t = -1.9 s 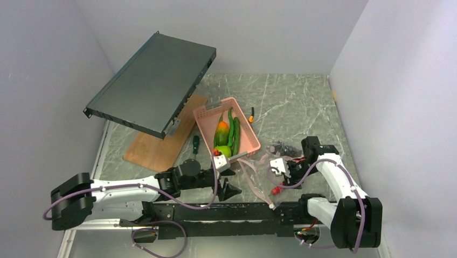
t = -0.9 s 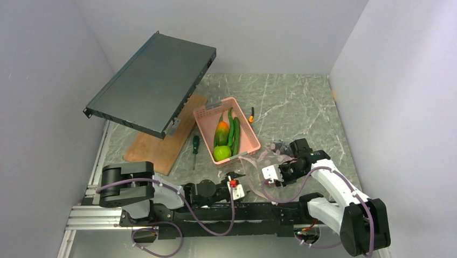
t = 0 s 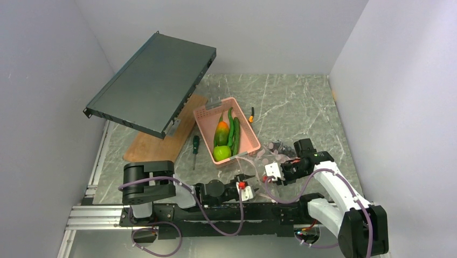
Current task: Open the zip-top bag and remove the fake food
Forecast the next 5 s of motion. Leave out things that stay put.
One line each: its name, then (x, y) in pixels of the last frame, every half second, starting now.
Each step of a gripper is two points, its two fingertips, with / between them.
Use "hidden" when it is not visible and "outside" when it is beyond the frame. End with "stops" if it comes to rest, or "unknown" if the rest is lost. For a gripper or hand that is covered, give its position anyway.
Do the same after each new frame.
red chili pepper: (272, 177) (272, 177) (272, 177) (272, 177) (272, 177) (272, 177) (272, 177) (272, 177) (269, 179) (264, 182) (259, 184)
red-orange fake pear: (291, 163) (291, 163) (291, 163) (291, 163) (291, 163) (291, 163) (291, 163) (291, 163) (293, 162) (297, 161) (300, 159)
robot's left gripper: (255, 177)/(259, 188) (257, 180)/(259, 187) (260, 178)/(263, 186) (262, 176)/(266, 186) (263, 175)/(267, 185) (265, 174)/(269, 184) (266, 176)/(271, 185) (268, 179)/(270, 182) (263, 181)/(264, 184) (258, 182)/(260, 185) (255, 183)/(256, 186)

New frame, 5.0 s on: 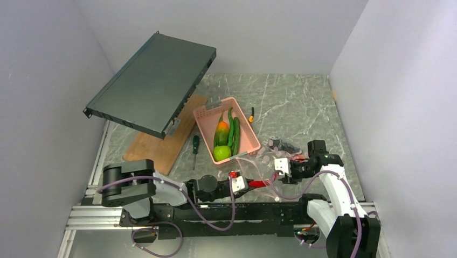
red chili pepper: (258, 184) (248, 178) (239, 172) (232, 165) (226, 159) (226, 157) (228, 143) hidden hidden hidden (207, 130)
robot's left gripper: (254, 183)/(255, 187) (244, 179)/(245, 183) (233, 169)/(234, 172) (225, 160)/(227, 163) (218, 157)/(220, 160) (217, 154)/(219, 156) (221, 142)/(223, 144) (226, 138)/(229, 140) (226, 133)/(229, 135) (218, 133)/(221, 134) (210, 131)/(224, 139)

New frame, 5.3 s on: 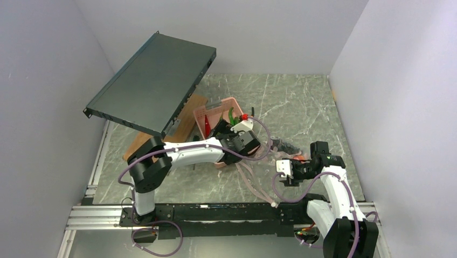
clear zip-top bag: (271, 170) (271, 170) (271, 170) (271, 171) (271, 171) (271, 171) (271, 171) (268, 172) (263, 173) (261, 173) (258, 172)
red-orange fake pear: (300, 159) (300, 159) (300, 159) (300, 160) (299, 160) (298, 161) (296, 163) (292, 165) (283, 167) (278, 168) (267, 170)
dark fake grapes: (284, 146) (284, 146) (284, 146) (284, 147) (284, 147) (284, 147) (284, 147) (283, 147) (280, 150) (278, 150) (277, 152)
robot's left gripper: (211, 131)/(228, 141) (216, 135)/(235, 145) (221, 148)/(238, 160) (225, 162)/(238, 176) (230, 170)/(238, 187) (236, 180)/(242, 202) (241, 174)/(247, 192) (246, 174)/(251, 191) (251, 169)/(257, 186) stops
robot's right gripper: (280, 181)/(279, 169) (280, 181)/(279, 169) (281, 181)/(280, 169) (281, 182)/(280, 169) (282, 175)/(282, 160) (289, 169)/(292, 157) (303, 170)/(304, 157) (300, 169)/(299, 165) (293, 177)/(290, 166) (287, 170)/(284, 161) (281, 180)/(276, 169)

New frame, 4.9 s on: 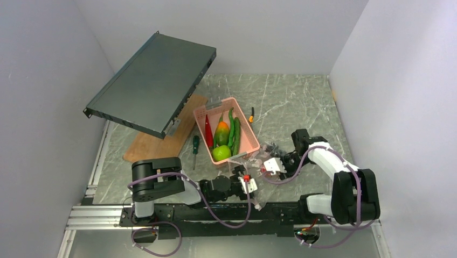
red-orange fake pear: (268, 170) (263, 171) (262, 169) (258, 170) (253, 171) (253, 170) (253, 169) (254, 167) (252, 167) (247, 167) (242, 168)
dark fake grapes: (277, 152) (277, 153) (280, 156) (279, 157) (278, 160) (277, 162) (277, 164) (278, 164) stops
robot's left gripper: (251, 169)/(257, 186) (249, 165)/(257, 185) (247, 161)/(256, 180) (249, 162)/(257, 179) (244, 164)/(253, 180) (241, 166)/(251, 178) (243, 160)/(255, 170) (248, 159)/(261, 168) (249, 161)/(259, 166) (242, 163)/(251, 169) (239, 164)/(248, 170)
robot's right gripper: (282, 177)/(278, 170) (272, 172)/(272, 170) (271, 170)/(268, 161) (266, 171)/(265, 169) (264, 175)/(263, 172) (263, 177)/(262, 174) (263, 177)/(262, 174) (263, 177)/(262, 174) (265, 175)/(265, 173) stops

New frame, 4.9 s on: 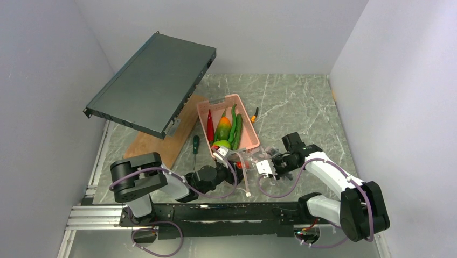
red-orange fake pear: (242, 168) (240, 170) (235, 169) (231, 168) (226, 166) hidden hidden hidden hidden hidden hidden
robot's left gripper: (240, 164)/(248, 169) (240, 164)/(248, 170) (235, 165)/(243, 170) (229, 163)/(237, 167) (221, 162)/(231, 165) (219, 154)/(231, 157) (215, 145)/(228, 148) (219, 138)/(230, 145) (221, 128)/(230, 137) (220, 125)/(228, 134) (217, 123)/(225, 131)

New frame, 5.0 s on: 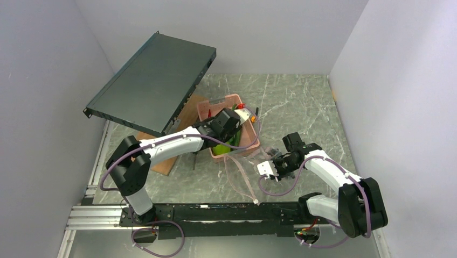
robot's left gripper: (217, 123)/(225, 131) (212, 120)/(225, 131) (214, 120)/(230, 133) (211, 136)/(228, 150) (205, 159)/(219, 173) (210, 167)/(219, 181) (221, 174)/(227, 185) (231, 177)/(237, 186) (237, 177)/(244, 187) (238, 175)/(245, 183) (240, 174)/(248, 183)
robot's right gripper: (270, 176)/(269, 174) (270, 175)/(269, 174) (271, 176)/(269, 173) (274, 175)/(272, 166) (276, 167)/(276, 154) (278, 163)/(281, 153) (277, 161)/(278, 157) (276, 158)/(276, 158) (273, 161)/(273, 161) (271, 167)/(271, 167) (273, 173)/(275, 159)

